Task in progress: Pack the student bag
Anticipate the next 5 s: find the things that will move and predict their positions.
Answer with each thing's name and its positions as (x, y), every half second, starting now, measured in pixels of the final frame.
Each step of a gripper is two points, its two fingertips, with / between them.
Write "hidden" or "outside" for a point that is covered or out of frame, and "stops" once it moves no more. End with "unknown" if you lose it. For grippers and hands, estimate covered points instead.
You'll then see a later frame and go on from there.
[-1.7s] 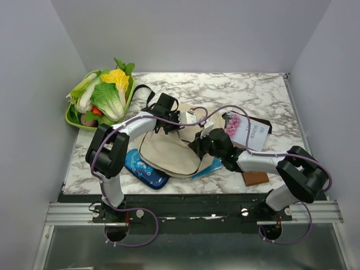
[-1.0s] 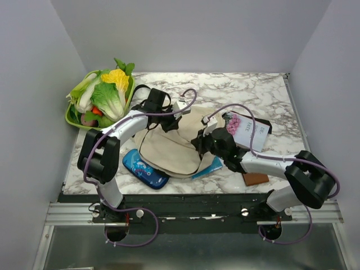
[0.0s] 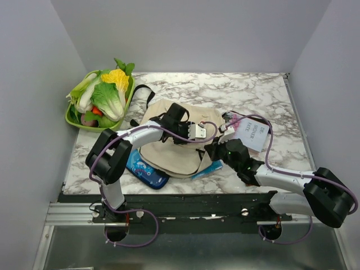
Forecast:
robot's left gripper: (188, 135)/(187, 142) (188, 139)/(188, 139) (191, 129)/(191, 129) (191, 121)/(191, 121) (188, 120)/(188, 120) (183, 124)/(183, 135) (186, 124)/(186, 135) (188, 128)/(188, 128) (186, 116)/(186, 116) (185, 119)/(185, 119) (184, 120)/(184, 120)
robot's right gripper: (205, 146)/(205, 146) (206, 144)/(206, 144) (205, 146)/(205, 146) (203, 142)/(203, 141) (215, 143)/(232, 145) (220, 148)/(237, 152) (235, 153)/(251, 163) (240, 163)/(257, 173) (242, 167)/(258, 176) (243, 169)/(253, 175) (246, 170)/(246, 170)

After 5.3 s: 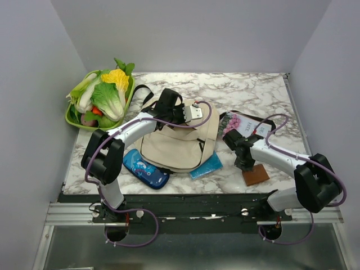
brown leather wallet: (255, 175) (229, 164) (217, 150) (199, 138) (181, 134) hidden hidden (188, 129) hidden (181, 130) (182, 130)
robot's right gripper: (245, 169)/(245, 169) (221, 158)/(221, 158) (212, 143)/(212, 143) (199, 141)/(199, 141) (185, 144)/(185, 144) (187, 139)/(187, 139) (187, 144)/(187, 144) (182, 137)/(182, 137) (180, 135)/(184, 129) (188, 140)/(188, 140) (188, 135)/(188, 135)

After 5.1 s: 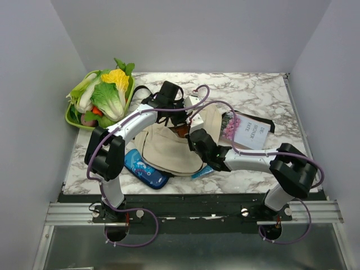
robot's left gripper: (187, 122)/(187, 122) (187, 122)/(187, 122) (187, 122)/(187, 122) (186, 122)/(186, 122) (178, 101)/(182, 110) (159, 126)/(162, 134) (153, 121)/(156, 130) (160, 123)/(160, 133) (160, 130)/(160, 140) (160, 127)/(160, 137) (160, 126)/(160, 137)
robot's right gripper: (189, 135)/(189, 135) (191, 135)/(191, 135) (189, 132)/(189, 132) (187, 128)/(187, 128) (186, 130)/(192, 128) (164, 121)/(171, 118) (165, 124)/(172, 123) (165, 130)/(172, 130) (164, 127)/(168, 127) (164, 128)/(167, 128) (166, 130)/(166, 130)

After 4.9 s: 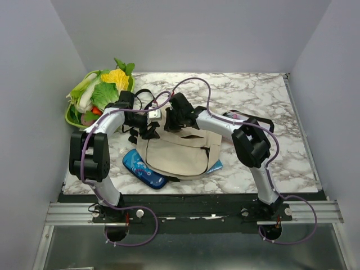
robot's left gripper: (160, 127)/(160, 137) (161, 125)/(161, 136) (167, 129)/(167, 136) (166, 132)/(165, 135) (165, 134)/(165, 134) (165, 134)/(165, 134) (165, 131)/(165, 131) (165, 130)/(165, 130) (163, 122)/(164, 123) (190, 131)/(188, 143) (204, 145)/(199, 155)
robot's right gripper: (165, 129)/(166, 129) (168, 125)/(168, 125) (168, 126)/(168, 126) (170, 127)/(170, 127) (177, 131)/(177, 131) (187, 132)/(187, 132) (203, 131)/(203, 131) (210, 132)/(210, 132) (212, 130)/(221, 131) (210, 137)/(220, 139) (210, 142)/(214, 143)

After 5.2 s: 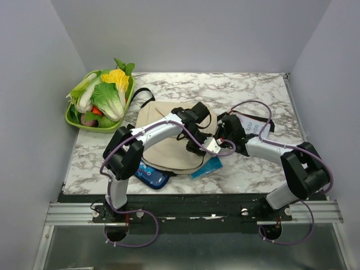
beige backpack: (175, 137) (176, 137) (176, 137) (177, 137) (176, 136) (174, 136) (174, 136) (175, 130) (179, 126) (183, 121) (185, 119)
robot's left gripper: (206, 148)/(200, 156) (205, 146)/(201, 151) (202, 148)/(202, 148) (196, 144)/(196, 144) (195, 148)/(195, 148) (197, 156)/(197, 156) (198, 156)/(198, 156) (199, 152)/(199, 152) (199, 149)/(199, 149) (200, 146)/(200, 146) (201, 146)/(201, 146)
robot's right gripper: (210, 142)/(210, 142) (211, 142)/(211, 142) (211, 142)/(211, 142) (213, 139)/(213, 139) (214, 139)/(214, 139) (207, 134)/(216, 137) (204, 142)/(210, 144) (209, 127)/(209, 127) (216, 114)/(222, 116) (216, 133)/(226, 138) (205, 137)/(213, 142)

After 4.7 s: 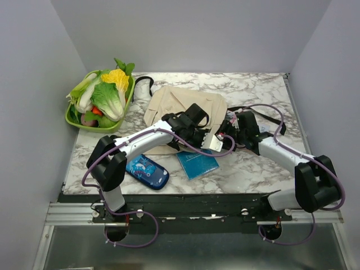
beige backpack: (184, 119) (185, 119) (186, 118) (199, 111) (204, 114) (204, 114) (204, 114) (204, 114) (204, 116) (204, 119) (204, 120)
white book with pink flowers: (245, 133) (246, 133) (247, 133) (249, 133) (252, 134) (252, 134) (252, 134) (252, 134) (253, 135) (256, 136) (257, 136)
robot's left gripper: (201, 146)/(201, 146) (201, 146)/(201, 146) (200, 143)/(200, 143) (179, 130)/(179, 130) (162, 127)/(162, 127) (166, 128)/(166, 128) (166, 123)/(166, 123) stops
robot's right gripper: (210, 141)/(218, 146) (204, 138)/(210, 143) (212, 132)/(212, 132) (221, 129)/(221, 129) (230, 129)/(232, 130) (216, 122)/(223, 121) (194, 136)/(200, 129) (187, 130)/(189, 128) (192, 134)/(192, 134) (194, 138)/(194, 138) (196, 138)/(196, 138)

